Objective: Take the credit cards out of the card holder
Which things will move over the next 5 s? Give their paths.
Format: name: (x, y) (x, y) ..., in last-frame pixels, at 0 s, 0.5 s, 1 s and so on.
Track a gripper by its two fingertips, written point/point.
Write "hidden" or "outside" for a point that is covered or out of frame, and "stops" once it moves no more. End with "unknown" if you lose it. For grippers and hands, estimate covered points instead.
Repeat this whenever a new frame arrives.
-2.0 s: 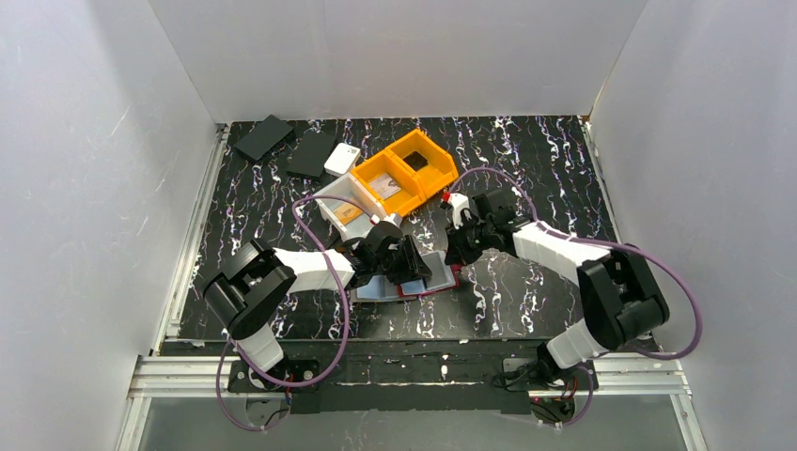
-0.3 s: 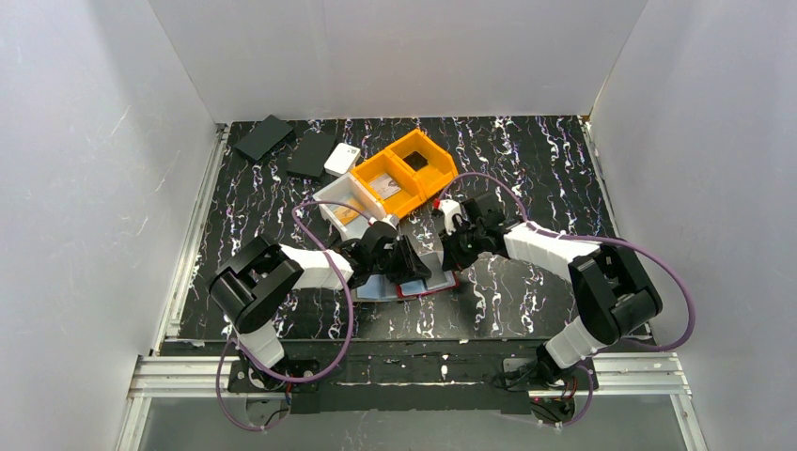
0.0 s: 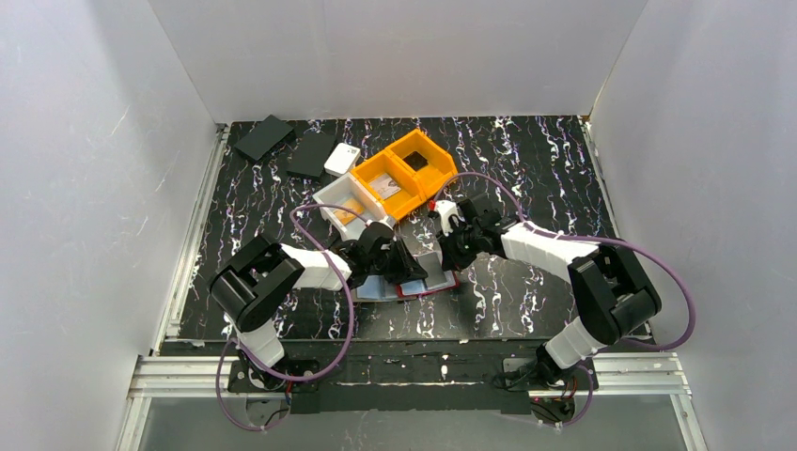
red card holder: (423, 274) (422, 274) (422, 275) (429, 276) (436, 274) stops
left gripper: (421, 279)/(428, 274) (419, 278)/(425, 274) (421, 280)/(425, 277) (427, 281)/(431, 278) (434, 279)/(437, 275) stops

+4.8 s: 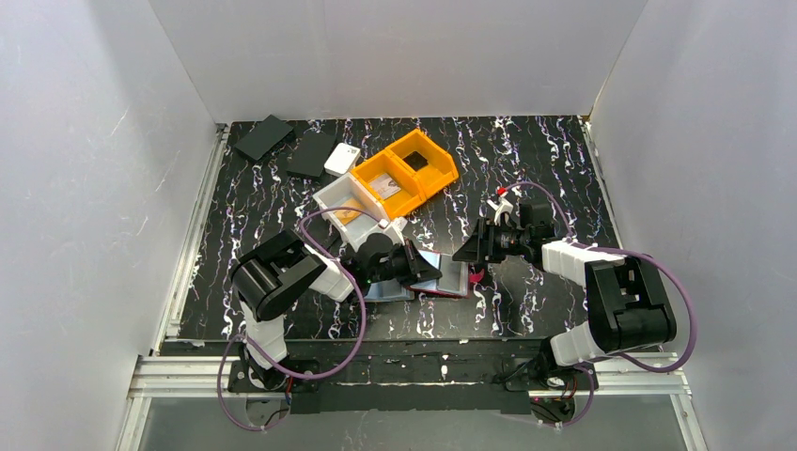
left gripper: (438, 279)/(442, 274) (441, 278)/(444, 274) (441, 280)/(445, 277) (442, 281)/(446, 278) (442, 282)/(449, 277) (437, 276)/(445, 270) (436, 278)/(442, 272) (441, 288)/(448, 281) (444, 293)/(456, 284) (441, 288)/(451, 281) (431, 286)/(440, 281)

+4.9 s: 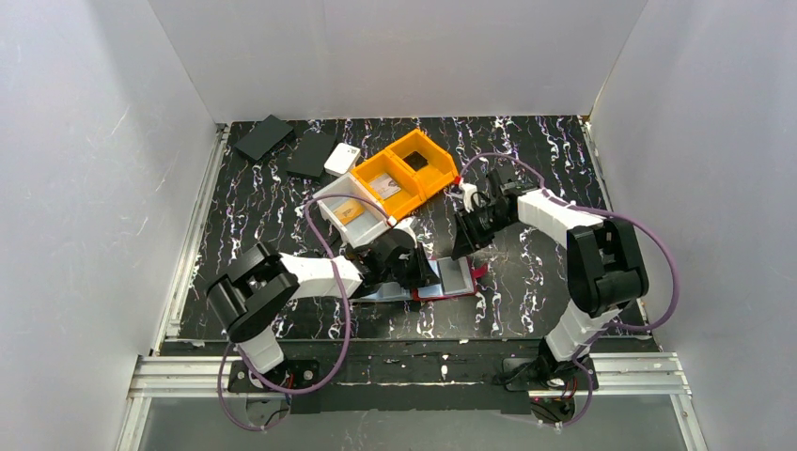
red card holder: (442, 279) (442, 279) (442, 279) (442, 279) (442, 279) (442, 279) (443, 276) (440, 270) (435, 265) stops
left gripper: (431, 285)/(440, 280) (431, 287)/(440, 282) (431, 288)/(440, 283) (431, 288)/(440, 283) (432, 288)/(442, 283) (432, 287)/(441, 282) (430, 284)/(440, 279) (430, 279)/(441, 270) (430, 275)/(444, 263) stops
right gripper: (452, 257)/(462, 255) (452, 265)/(463, 264) (451, 267)/(462, 267) (448, 267)/(460, 267) (443, 269)/(454, 269) (442, 275)/(453, 274) (450, 272)/(459, 271) (453, 266)/(459, 266) (451, 262)/(458, 263) stops

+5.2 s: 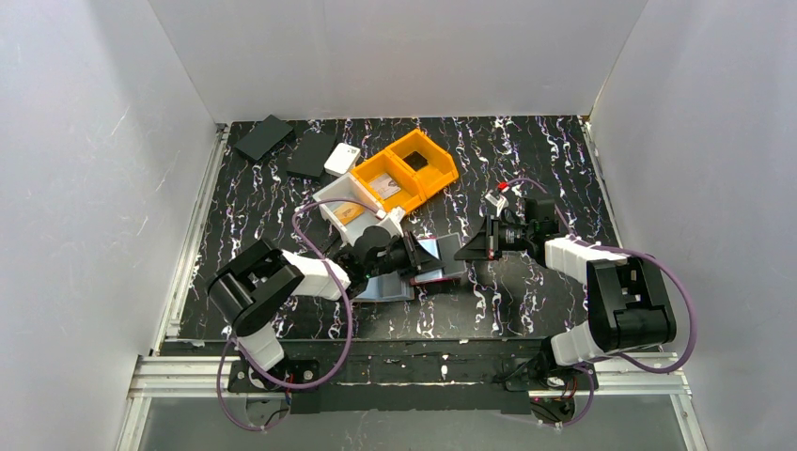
red card holder: (435, 260) (439, 272) stops

